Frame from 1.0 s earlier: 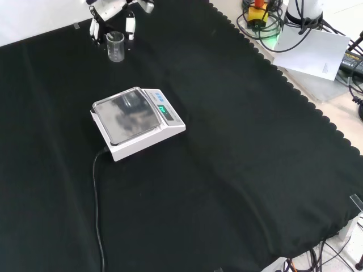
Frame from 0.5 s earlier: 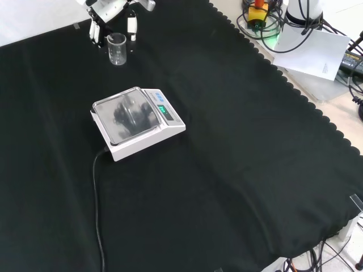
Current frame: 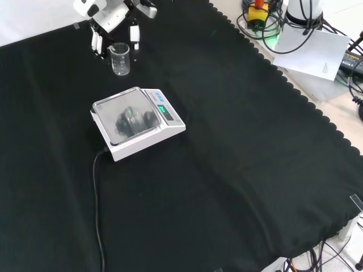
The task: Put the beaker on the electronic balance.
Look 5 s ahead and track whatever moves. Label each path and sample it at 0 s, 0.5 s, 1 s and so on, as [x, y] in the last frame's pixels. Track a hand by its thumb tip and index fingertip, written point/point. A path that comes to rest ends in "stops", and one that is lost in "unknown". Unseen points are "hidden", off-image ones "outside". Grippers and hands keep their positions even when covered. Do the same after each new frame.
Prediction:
clear glass beaker: [120, 59] [123, 71] [123, 88] [125, 96] [126, 99] [126, 100] [125, 100] [124, 100] stops
five-fingered robot hand: [135, 59]/[108, 60] [138, 70]/[110, 70] [137, 85]/[110, 89] [138, 93]/[113, 100] [139, 96]/[115, 104] [139, 97]/[116, 105] [139, 97]/[115, 105] [139, 98]/[110, 105] [138, 98]/[102, 105] [140, 92]/[89, 99] [142, 76]/[86, 77]

